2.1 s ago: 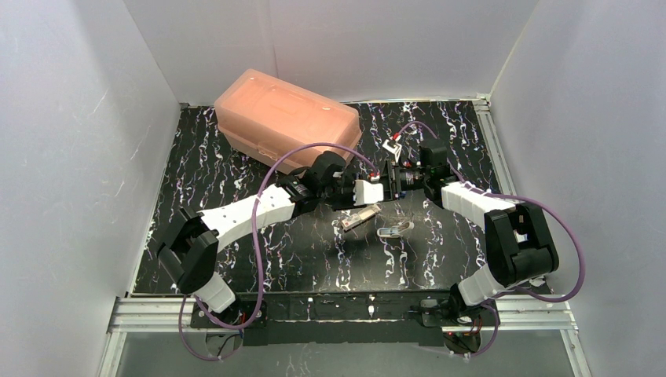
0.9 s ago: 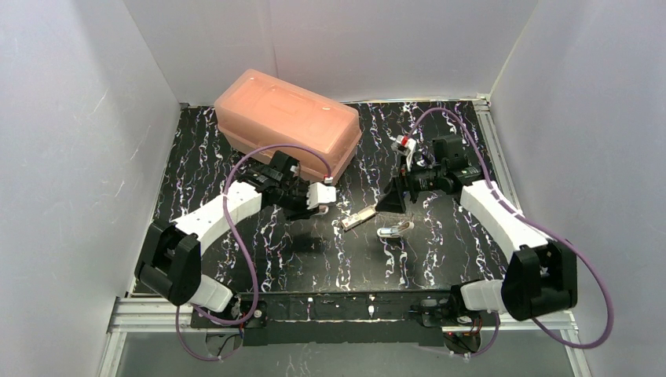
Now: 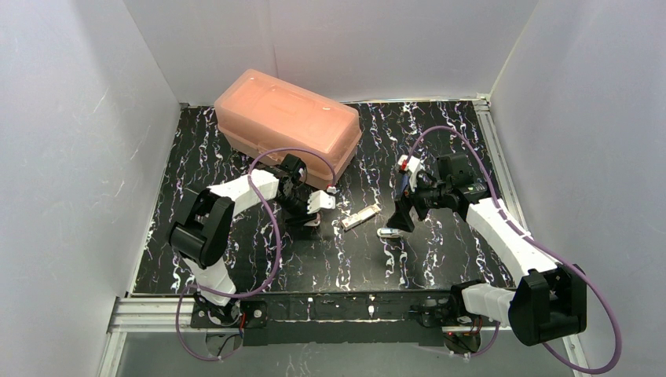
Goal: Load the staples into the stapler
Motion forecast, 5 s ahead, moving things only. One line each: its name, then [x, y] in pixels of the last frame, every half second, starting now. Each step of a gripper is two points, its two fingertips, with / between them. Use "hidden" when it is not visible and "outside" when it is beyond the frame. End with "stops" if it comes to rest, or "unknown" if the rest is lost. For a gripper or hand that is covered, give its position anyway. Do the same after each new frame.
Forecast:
robot's left gripper: [301, 221]/[301, 228] [299, 218]/[299, 228] [298, 205]/[299, 225] [314, 201]/[315, 226] [340, 211]/[345, 230] [361, 232]/[368, 240] [375, 233]/[383, 239] stops
robot's right gripper: [387, 223]/[398, 204] [387, 223]/[398, 204] [392, 227]/[404, 208] [409, 237]/[417, 213] [409, 235]/[412, 218] [408, 230]/[409, 219] [406, 229]/[408, 221] [405, 229]/[407, 221] [407, 231]/[409, 221] [405, 229]/[406, 223] [389, 232]/[390, 224]

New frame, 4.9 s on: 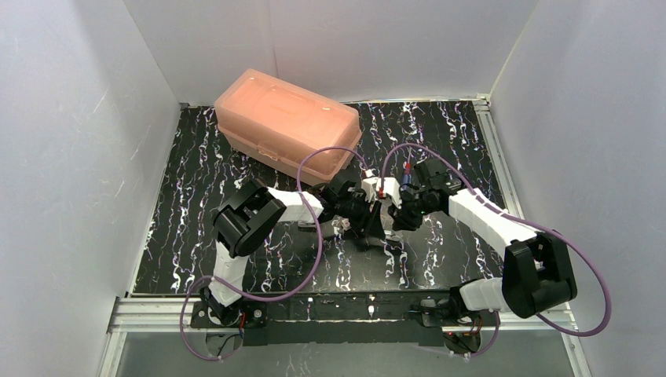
small white stapler: [389, 230] [389, 231] [389, 233] [389, 235] [388, 233] [384, 217] [381, 206] [380, 204] stops
robot's left gripper: [379, 233]/[385, 237] [379, 233]/[386, 239] [370, 233]/[379, 245] [367, 232]/[376, 246] [364, 231]/[373, 246] [359, 220]/[374, 231] [364, 210]/[378, 212] [367, 209]/[380, 207] [368, 209]/[377, 207] [364, 208]/[377, 207] [369, 208]/[382, 204]
robot's right gripper: [393, 228]/[394, 222] [389, 240]/[393, 220] [394, 244]/[398, 223] [396, 247]/[399, 230] [396, 239]/[397, 233] [391, 225]/[393, 218] [384, 214]/[386, 206] stops

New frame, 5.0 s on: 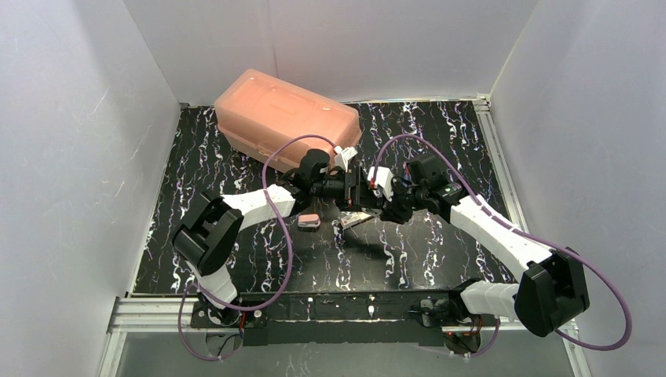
small white stapler: [378, 201] [378, 200] [378, 200] [378, 200] [377, 199] [378, 200] [381, 205] hidden hidden [396, 218] hidden
robot's left gripper: [369, 209]/[382, 205] [372, 208]/[383, 205] [375, 207]/[380, 206] [374, 207]/[383, 203] [374, 207]/[384, 203] [376, 207]/[381, 205] [359, 204]/[377, 203] [341, 192]/[360, 198] [313, 181]/[334, 186] [303, 177]/[324, 180] [302, 178]/[322, 181]
robot's right gripper: [381, 217]/[383, 210] [381, 216]/[384, 209] [382, 216]/[384, 209] [382, 215]/[384, 208] [380, 214]/[383, 207] [381, 214]/[383, 206] [382, 216]/[385, 209] [400, 229]/[402, 221] [423, 227]/[423, 220] [415, 223]/[414, 216] [409, 227]/[406, 210]

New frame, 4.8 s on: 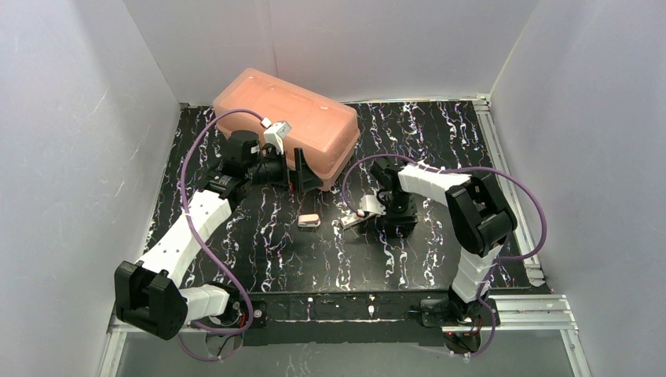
robot's left gripper: [303, 179]/[323, 182] [301, 177]/[322, 180] [285, 172]/[310, 177] [256, 161]/[286, 170] [246, 163]/[278, 172] [229, 159]/[260, 161] [214, 156]/[244, 151] [210, 157]/[242, 154] [206, 152]/[240, 151] [206, 162]/[240, 162] [205, 160]/[240, 160]
robot's right gripper: [412, 226]/[410, 215] [408, 227]/[406, 209] [400, 227]/[400, 202] [392, 208]/[403, 182] [398, 178]/[420, 158] [438, 141]/[469, 137] [445, 149]/[475, 150] [453, 150]/[484, 152] stops

